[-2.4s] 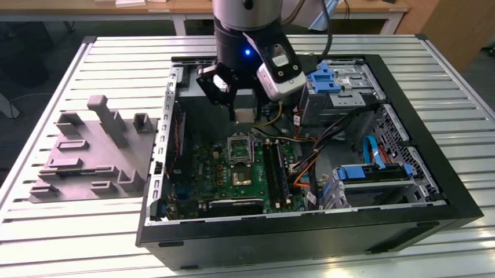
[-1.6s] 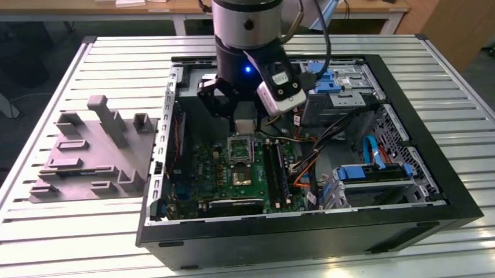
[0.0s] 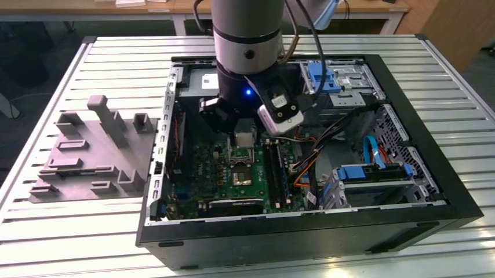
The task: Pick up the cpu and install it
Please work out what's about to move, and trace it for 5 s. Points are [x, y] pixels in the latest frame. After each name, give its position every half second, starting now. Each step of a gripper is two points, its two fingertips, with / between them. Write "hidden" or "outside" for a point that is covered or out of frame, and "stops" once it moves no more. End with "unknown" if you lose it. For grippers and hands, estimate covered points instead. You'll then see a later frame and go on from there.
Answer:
square silver CPU: [244, 140] [244, 143] [244, 146] [244, 147] [244, 148] [244, 148] [244, 149] [244, 151] [244, 155] stops
gripper: [257, 142]/[236, 144] [257, 145]/[236, 147] [257, 148]/[236, 150] [257, 151]/[236, 152] [257, 151]/[236, 153] [257, 151]/[236, 153] [256, 151]/[236, 153] [256, 154]/[236, 155] [256, 158]/[236, 159] stops

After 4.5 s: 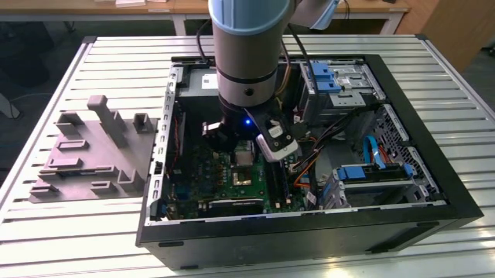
square silver CPU: [244, 158] [244, 158] [244, 158] [244, 160] [244, 162] [244, 165] [244, 167] [244, 167] stops
gripper: [256, 160]/[236, 161] [256, 160]/[236, 162] [256, 160]/[236, 162] [256, 162]/[236, 163] [256, 164]/[237, 166] [256, 167]/[237, 169] [256, 170]/[237, 171] stops

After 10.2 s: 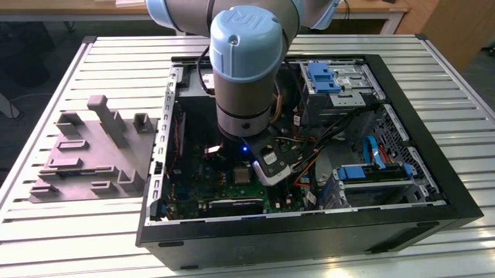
gripper: [253, 177]/[235, 179] [253, 177]/[235, 178] [253, 177]/[235, 178] [254, 177]/[235, 178] [255, 176]/[233, 178] [255, 175]/[233, 177] [255, 173]/[233, 174] [250, 171]/[238, 172] [244, 171]/[244, 171] stops

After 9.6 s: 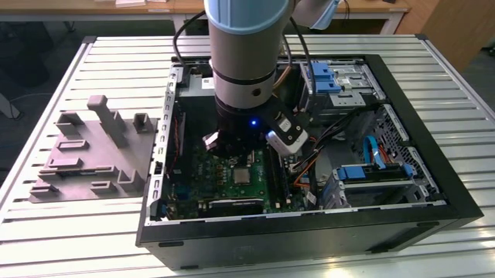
gripper: [244, 164]/[243, 164] [243, 164]/[243, 164] [244, 164]/[243, 164] [244, 163]/[243, 164] [249, 161]/[249, 161] [253, 155]/[252, 155] [253, 154]/[253, 154] [253, 155]/[252, 155] [255, 150]/[255, 150] stops

